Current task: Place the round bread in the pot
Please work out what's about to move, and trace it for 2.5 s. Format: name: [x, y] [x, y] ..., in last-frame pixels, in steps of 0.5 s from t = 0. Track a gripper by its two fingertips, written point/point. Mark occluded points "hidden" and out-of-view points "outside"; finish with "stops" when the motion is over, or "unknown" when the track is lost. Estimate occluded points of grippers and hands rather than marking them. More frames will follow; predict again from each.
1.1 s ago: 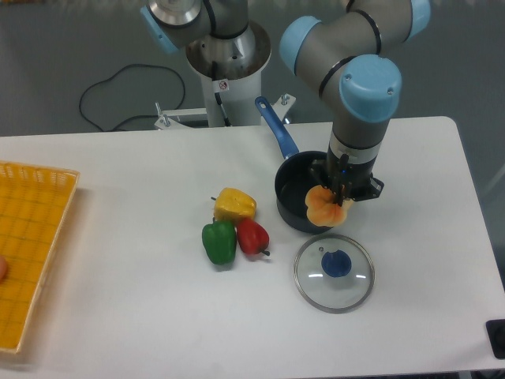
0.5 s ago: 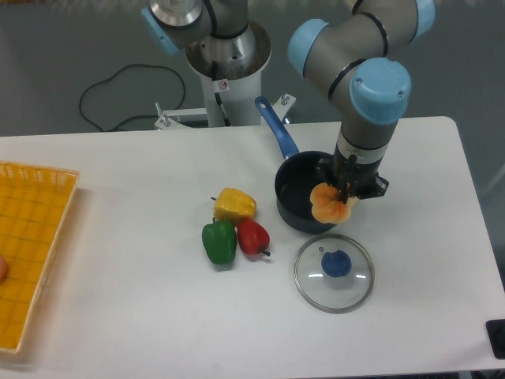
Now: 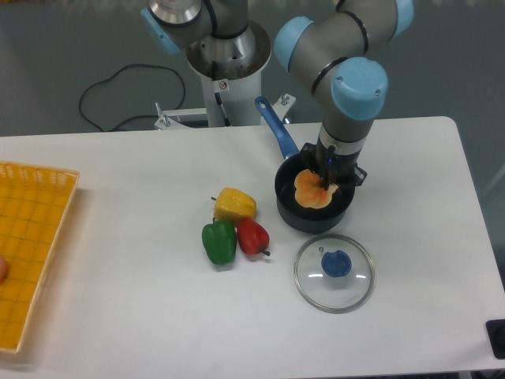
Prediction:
round bread: [315, 189] [321, 189] [325, 197] [310, 193] stops
gripper: [328, 183]/[326, 182] [333, 180]/[331, 179] [345, 190]/[321, 177] [346, 193]/[319, 178] [369, 198]/[329, 179] [390, 211]/[353, 184]

